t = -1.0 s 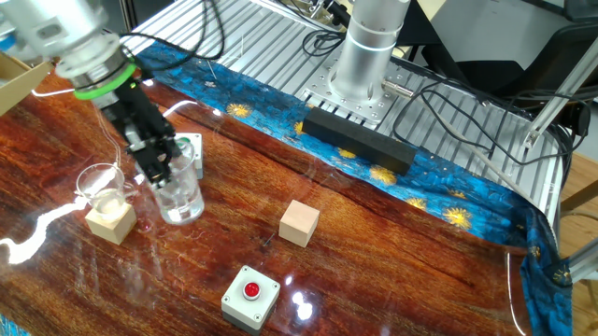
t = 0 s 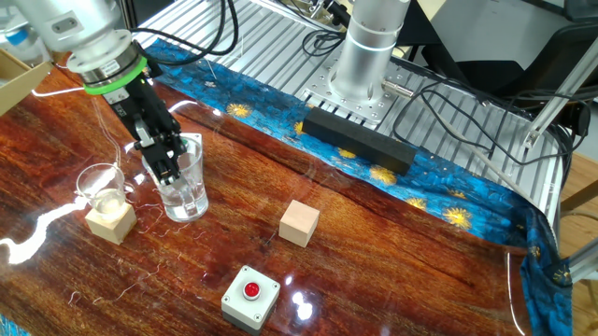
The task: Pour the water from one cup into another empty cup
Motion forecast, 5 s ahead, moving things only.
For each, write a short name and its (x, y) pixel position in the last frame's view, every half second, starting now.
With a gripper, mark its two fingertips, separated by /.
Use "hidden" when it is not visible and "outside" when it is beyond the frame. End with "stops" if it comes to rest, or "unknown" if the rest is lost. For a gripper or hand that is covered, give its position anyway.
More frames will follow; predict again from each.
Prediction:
clear glass mug with water: (179, 182) (180, 182) (181, 181) (181, 181) (183, 182) (190, 183) (198, 182) (203, 184) (202, 189) (203, 201) (205, 212)
gripper: (182, 188)/(182, 156) (184, 188)/(181, 156) (186, 189)/(178, 157) (195, 186)/(181, 154) (203, 186)/(181, 156) (212, 186)/(185, 157) (222, 185)/(192, 157) (225, 188)/(194, 161) (222, 199)/(192, 172) (224, 212)/(194, 185) (228, 222)/(196, 197)

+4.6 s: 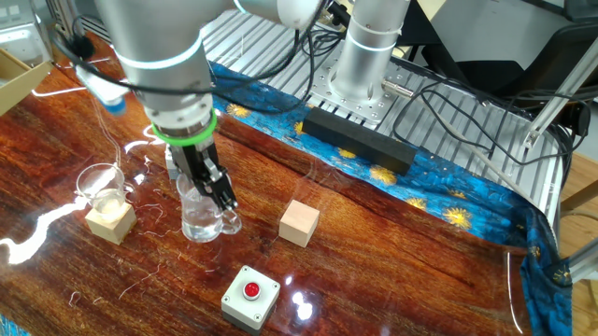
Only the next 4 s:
clear glass mug with water: (203, 203) (206, 214) (208, 223) (208, 223) (207, 224) (206, 225) (202, 228) stops
gripper: (224, 212)/(194, 185) (228, 222)/(196, 197) (229, 228)/(196, 203) (228, 229)/(196, 203) (226, 232)/(195, 205) (225, 232)/(196, 205) (228, 233)/(194, 201) (228, 230)/(193, 198) (230, 216)/(194, 184)

